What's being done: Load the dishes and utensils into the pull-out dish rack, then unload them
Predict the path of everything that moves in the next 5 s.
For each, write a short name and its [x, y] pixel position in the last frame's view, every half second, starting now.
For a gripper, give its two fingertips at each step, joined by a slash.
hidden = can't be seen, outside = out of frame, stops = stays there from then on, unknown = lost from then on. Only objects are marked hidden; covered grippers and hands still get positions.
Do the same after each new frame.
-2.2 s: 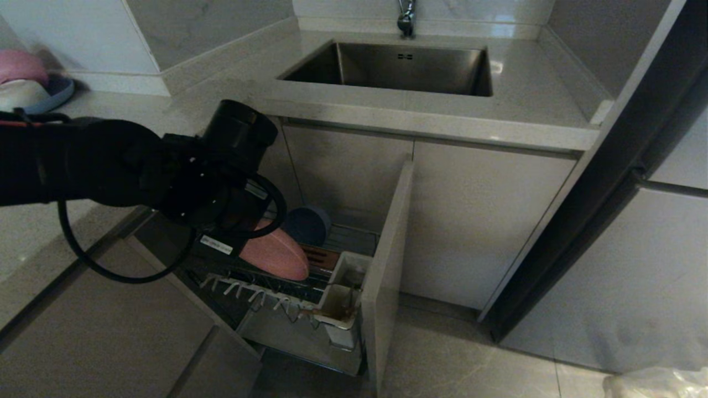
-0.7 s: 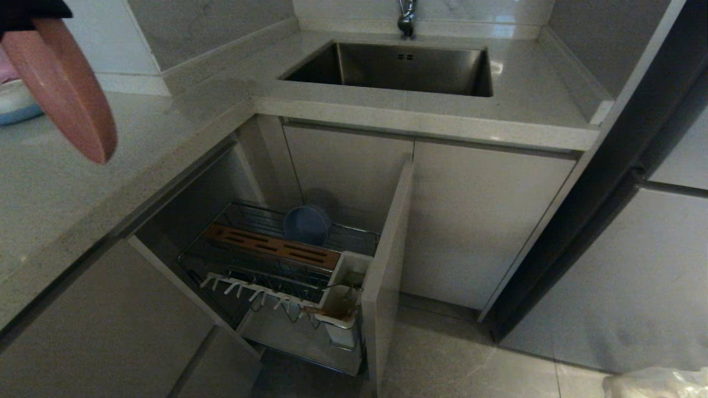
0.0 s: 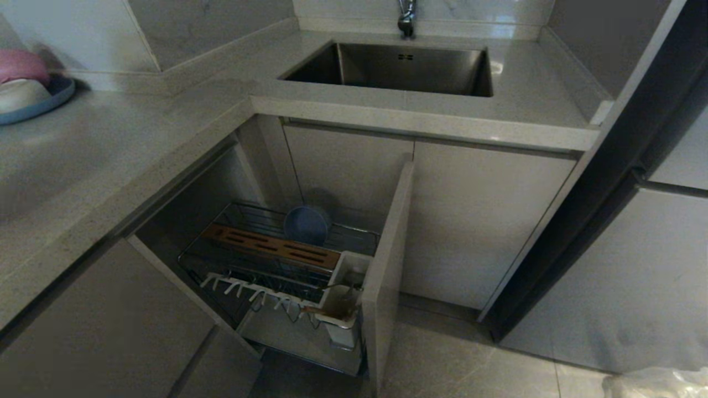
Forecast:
pink plate: hidden [0, 166] [0, 171] [3, 173] [6, 175] [10, 177] [18, 176] [24, 175] stops
robot's left gripper: outside outside [18, 136]/[22, 136] [34, 151]/[38, 151] [62, 160]/[66, 160] [54, 161]/[80, 163] [25, 153]/[98, 157] outside/[59, 92] [43, 75]/[45, 74] [179, 112]/[180, 111] [256, 182]/[257, 181]

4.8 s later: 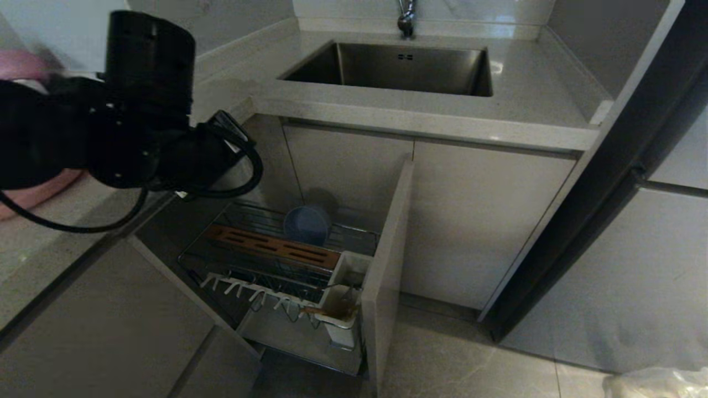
blue cup: [306, 226] [306, 226] [306, 226] [306, 226] [306, 226] [306, 226] [306, 226] [298, 223] [297, 221] [282, 197] [266, 169]
robot's left gripper: [232, 157]/[233, 156] [277, 209]/[278, 209] [281, 221]/[304, 203] [287, 215]/[316, 188] [291, 221]/[320, 192] [294, 224]/[325, 196] [301, 219]/[317, 204] [309, 211]/[310, 210] [310, 207]/[311, 207] [310, 189]/[311, 189] [308, 163]/[308, 162]

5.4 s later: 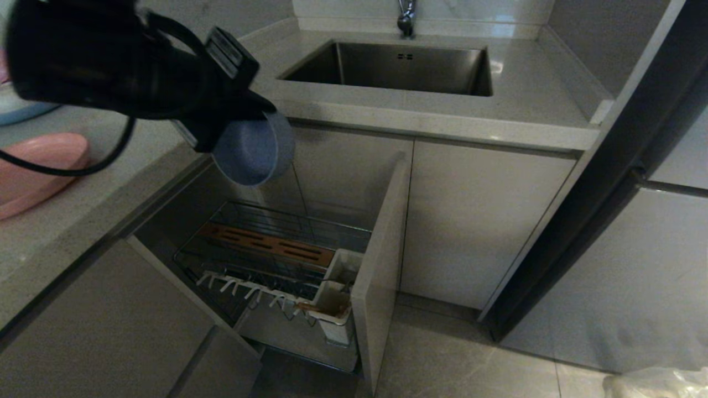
blue cup: [253, 147] [35, 61] hidden hidden hidden hidden [0, 176] stops
robot's left gripper: [268, 106]/[268, 105] [25, 6]/[26, 5] outside outside outside outside outside/[1, 147] outside/[12, 126] outside outside [218, 141]/[219, 140]

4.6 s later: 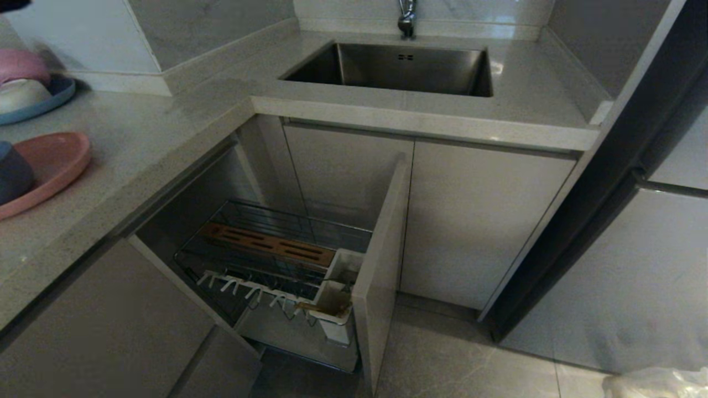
robot's left gripper: outside [241, 173]/[242, 173] [286, 252]/[287, 251] [271, 291]/[304, 269] [275, 316]/[320, 287] [283, 322]/[330, 291] [283, 322]/[331, 291] [285, 320]/[329, 291] [307, 306]/[309, 305] [308, 306]/[309, 305] [302, 288]/[303, 287]

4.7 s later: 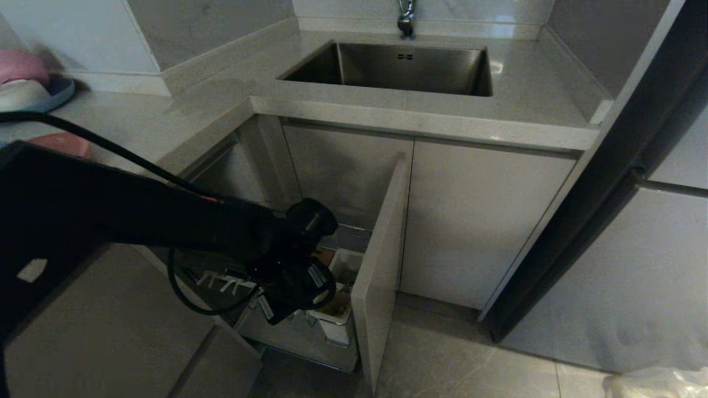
metal fork: [325, 284] [325, 284] [325, 284] [325, 284] [325, 284] [327, 281] [327, 279] [319, 267] [312, 253] [285, 216] [243, 167]
wooden utensil: [323, 308] [335, 313] stops
slim metal utensil: [334, 284] [334, 284] [334, 284] [334, 284] [334, 284] [335, 283] [335, 282] [341, 266] stops
robot's left gripper: [307, 303]/[308, 302] [295, 287]/[305, 279] [278, 292]/[311, 264] [282, 291]/[318, 257] [285, 297]/[324, 262] [294, 290]/[316, 270] [304, 281]/[308, 277] [299, 264]/[300, 262] [290, 241]/[292, 240] [269, 215]/[271, 213] [203, 150]/[205, 148]

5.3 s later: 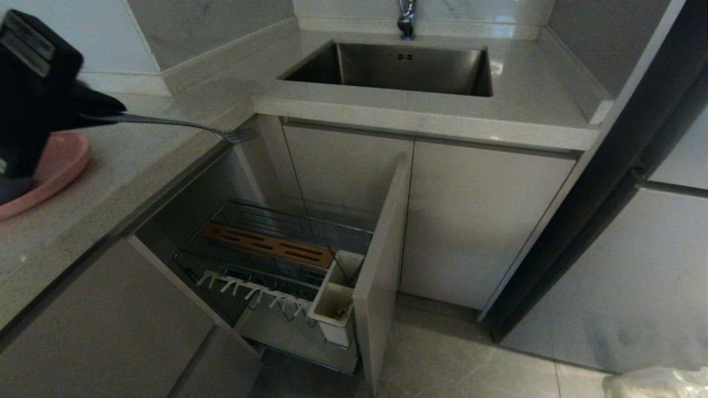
metal fork: [166, 124] [29, 116] [6, 125] [0, 128] [0, 126] [0, 129] [0, 133] [9, 146] [13, 150] [14, 150] [19, 165]
robot's left gripper: [114, 107]/[116, 104] outside outside outside outside outside outside outside outside outside outside

